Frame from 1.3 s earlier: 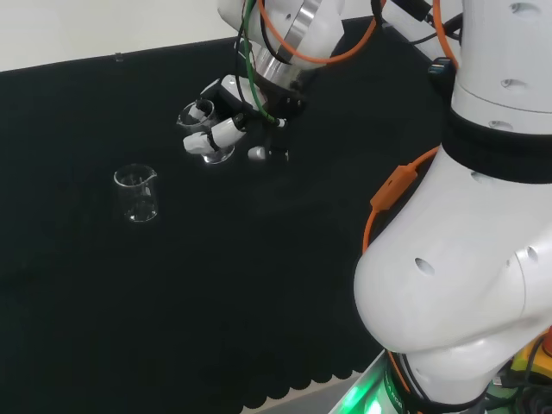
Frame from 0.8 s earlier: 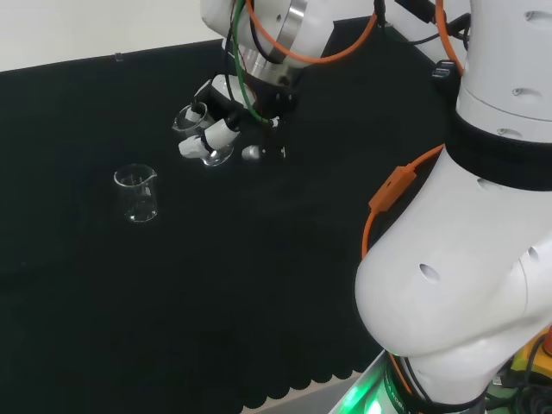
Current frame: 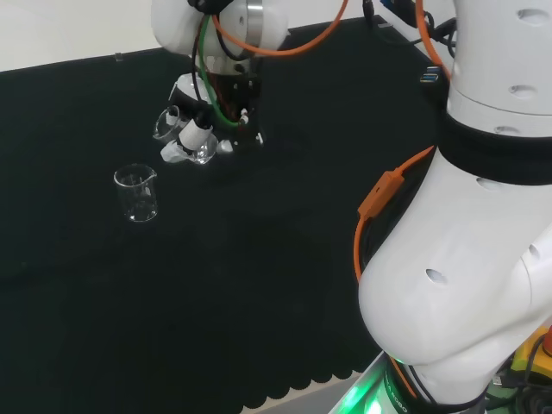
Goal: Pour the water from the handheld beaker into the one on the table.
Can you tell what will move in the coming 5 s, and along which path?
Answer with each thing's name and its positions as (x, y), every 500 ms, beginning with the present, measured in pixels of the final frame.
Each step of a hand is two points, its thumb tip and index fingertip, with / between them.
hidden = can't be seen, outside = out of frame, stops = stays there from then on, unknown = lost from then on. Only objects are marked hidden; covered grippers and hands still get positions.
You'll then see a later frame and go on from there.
clear glass beaker: (185, 136) (176, 137) (172, 145) (169, 149) (165, 153) (163, 156) (164, 156) (162, 151) (160, 147) (157, 146) (155, 146)
black and white robot hand: (166, 154)/(171, 120) (159, 157)/(160, 123) (159, 167)/(156, 134) (156, 173)/(153, 139) (154, 178)/(150, 144) (153, 181)/(149, 145) (156, 182)/(151, 145) (155, 176)/(148, 140) (153, 173)/(145, 137) (152, 174)/(142, 137) (150, 175)/(139, 138)

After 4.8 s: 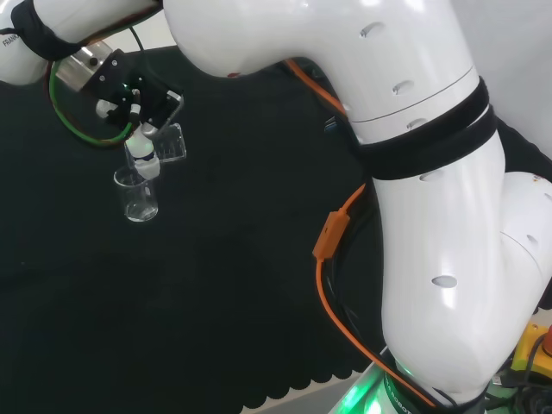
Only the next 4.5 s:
clear glass beaker: (155, 147) (154, 146) (152, 146) (152, 146) (152, 146) (153, 146) (154, 145) (157, 140) (159, 130) (161, 125)
black and white robot hand: (150, 175)/(140, 138) (149, 175)/(138, 138) (148, 175)/(137, 138) (147, 175)/(136, 138) (147, 176)/(136, 139) (148, 175)/(137, 138) (149, 174)/(139, 137) (150, 168)/(142, 131) (149, 156)/(146, 120) (148, 149)/(147, 114)

